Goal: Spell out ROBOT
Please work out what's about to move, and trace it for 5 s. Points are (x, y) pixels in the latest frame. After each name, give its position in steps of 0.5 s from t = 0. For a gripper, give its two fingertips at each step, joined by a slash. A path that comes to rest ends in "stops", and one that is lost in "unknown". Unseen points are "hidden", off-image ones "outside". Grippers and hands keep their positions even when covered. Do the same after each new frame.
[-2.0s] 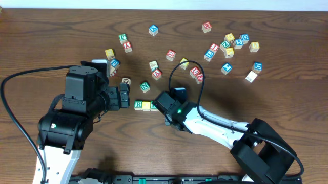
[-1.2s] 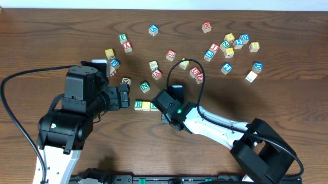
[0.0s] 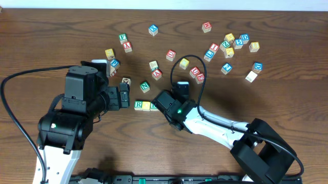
robot's right gripper: (183, 105)/(183, 105) (179, 98)/(179, 98) (176, 102)/(176, 102) (176, 103)/(176, 103) (179, 100)/(179, 100) (180, 89)/(180, 89) (175, 94)/(175, 94) (174, 98)/(174, 98) stops

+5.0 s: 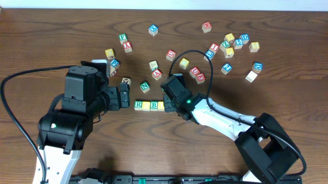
robot's left gripper: (99, 86)/(128, 87) (99, 86)/(128, 87) (99, 86)/(128, 87) (99, 86)/(128, 87) (99, 86)/(128, 87) (99, 86)/(128, 87) (99, 86)/(128, 87) (109, 98)/(122, 99) (121, 105)/(124, 105) (123, 103)/(126, 103) (125, 101)/(127, 102)
robot's right gripper: (172, 99)/(172, 99) (180, 98)/(180, 98) (199, 95)/(199, 95) (191, 101)/(191, 101) (200, 101)/(215, 101) (199, 102)/(228, 102) stops

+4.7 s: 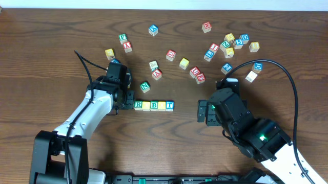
robot's left gripper: (124, 102)/(127, 102) (125, 102)/(127, 102) (126, 106)/(126, 106) (128, 105)/(128, 105) (134, 107)/(135, 107) (135, 107)/(136, 107) (136, 107)/(137, 107) (138, 107)/(139, 108) (138, 108)/(139, 108) (132, 106)/(133, 106) (117, 93)/(135, 95)

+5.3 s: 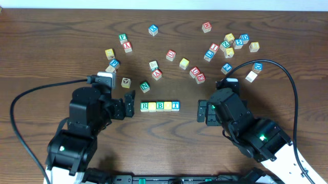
robot's left gripper: (107, 88)/(134, 92) (106, 88)/(133, 92) (98, 105)/(127, 110) (88, 99)/(118, 104) (92, 101)/(119, 103) (93, 104)/(119, 105) stops
robot's right gripper: (200, 103)/(228, 103) (200, 103)/(228, 103) (200, 103)/(228, 103) (200, 103)/(228, 103) (200, 103)/(228, 103) (200, 103)/(228, 103) (200, 103)/(228, 103) (203, 100)/(231, 100) (229, 90)/(258, 87) (245, 98)/(277, 98) (237, 104)/(266, 103)

